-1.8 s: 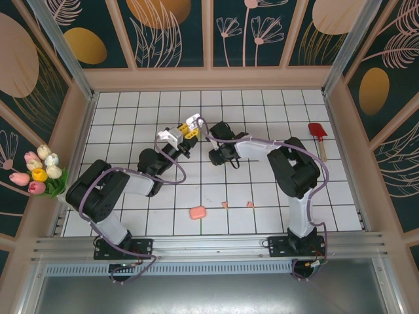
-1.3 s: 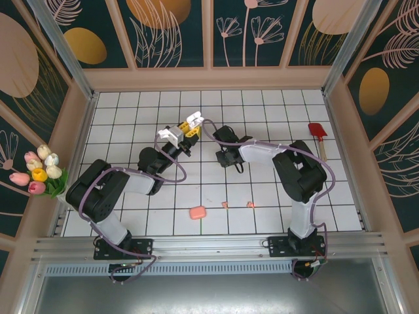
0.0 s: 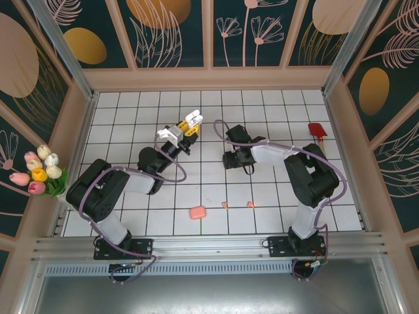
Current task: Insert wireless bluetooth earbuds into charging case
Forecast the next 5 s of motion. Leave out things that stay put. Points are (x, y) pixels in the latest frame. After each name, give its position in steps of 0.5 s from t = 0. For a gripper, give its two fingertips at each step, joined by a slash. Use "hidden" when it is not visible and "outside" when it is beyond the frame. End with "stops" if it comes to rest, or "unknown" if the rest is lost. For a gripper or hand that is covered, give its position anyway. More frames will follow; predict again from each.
white charging case: (194, 118) (186, 114) (182, 112) (180, 112) (180, 114) (180, 115) stops
robot's left gripper: (192, 120)/(196, 123) (184, 115)/(189, 118) (181, 114)/(185, 117) (178, 114)/(183, 117) (178, 115)/(183, 118) (179, 117)/(183, 119) stops
robot's right gripper: (227, 163)/(237, 160) (221, 166)/(231, 164) (223, 157)/(234, 156) (222, 162)/(232, 163) (220, 160)/(230, 161) (221, 161)/(229, 162) (222, 161)/(228, 162) (219, 163)/(224, 162) (218, 165)/(224, 163) (218, 159)/(223, 158) (222, 138)/(228, 137)

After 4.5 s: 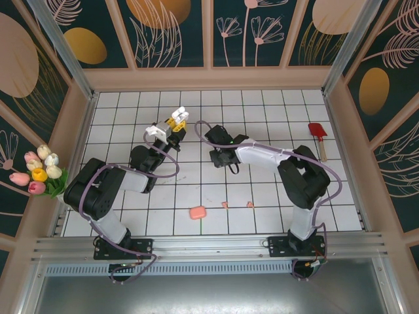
white charging case: (180, 116) (182, 116) (189, 116) (193, 115) (197, 114) (201, 114) stops
robot's left gripper: (179, 117)/(183, 120) (181, 118)/(185, 120) (188, 117)/(192, 121) (199, 115)/(202, 120) (202, 115)/(205, 119) stops
robot's right gripper: (218, 159)/(223, 157) (222, 138)/(228, 136) (223, 107)/(230, 105) (214, 99)/(220, 96) (208, 100)/(213, 97) (207, 105)/(213, 102) stops

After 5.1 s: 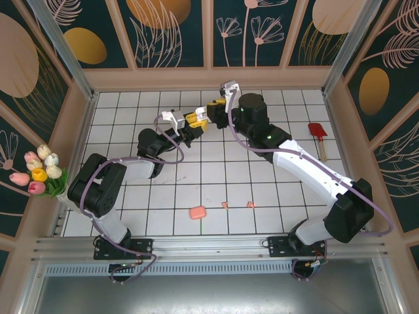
robot's right gripper: (208, 104)/(214, 101) (208, 106)/(214, 103) (209, 106)/(214, 103) (207, 108)/(213, 105) (207, 109)/(212, 106) stops

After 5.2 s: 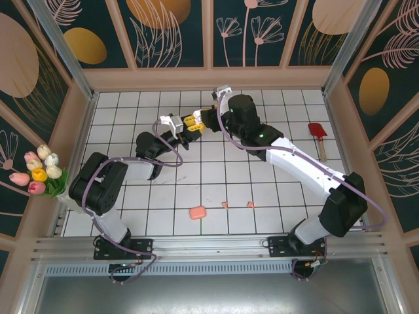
white charging case: (200, 116) (199, 116) (200, 117) (205, 120) stops
robot's right gripper: (203, 110)/(212, 106) (202, 110)/(213, 105) (202, 109)/(213, 105) (204, 102)/(214, 99) (213, 96)/(223, 94) (214, 102)/(223, 101) (210, 112)/(218, 111) (208, 115)/(216, 114) (211, 113)/(219, 112) (209, 113)/(217, 112) (206, 117)/(214, 115)

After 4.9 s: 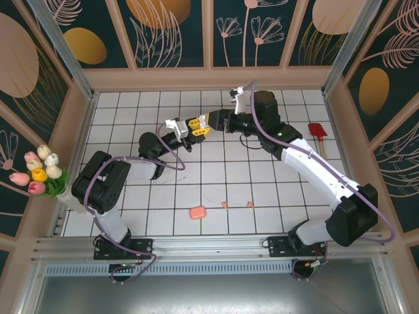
robot's right gripper: (206, 117)/(214, 115) (209, 113)/(218, 112) (207, 113)/(215, 112) (204, 117)/(211, 116) (211, 112)/(219, 111) (213, 111)/(221, 110) (209, 118)/(217, 117) (204, 87)/(213, 87) (198, 108)/(206, 107) (200, 112)/(208, 111) (204, 113)/(212, 112)

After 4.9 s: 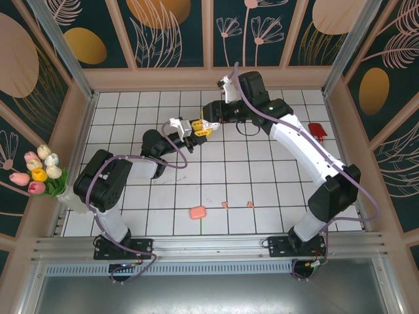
white charging case: (211, 123) (211, 123) (211, 122) (214, 122) (218, 123) hidden (215, 132) stops
robot's left gripper: (209, 123)/(211, 128) (209, 123)/(211, 128) (211, 123)/(213, 127) (212, 121)/(214, 125) (219, 119)/(221, 120) (216, 132)/(219, 131) (205, 129)/(220, 124) (170, 113)/(190, 109) (135, 110)/(158, 101) (129, 109)/(152, 100) (128, 111)/(151, 101)
robot's right gripper: (202, 113)/(210, 112) (206, 101)/(214, 101) (199, 111)/(207, 110) (215, 120)/(224, 119) (235, 131)/(244, 134) (231, 133)/(240, 136) (225, 136)/(236, 139) (204, 165)/(217, 165) (188, 200)/(203, 197) (187, 209)/(204, 205) (187, 213)/(204, 210)

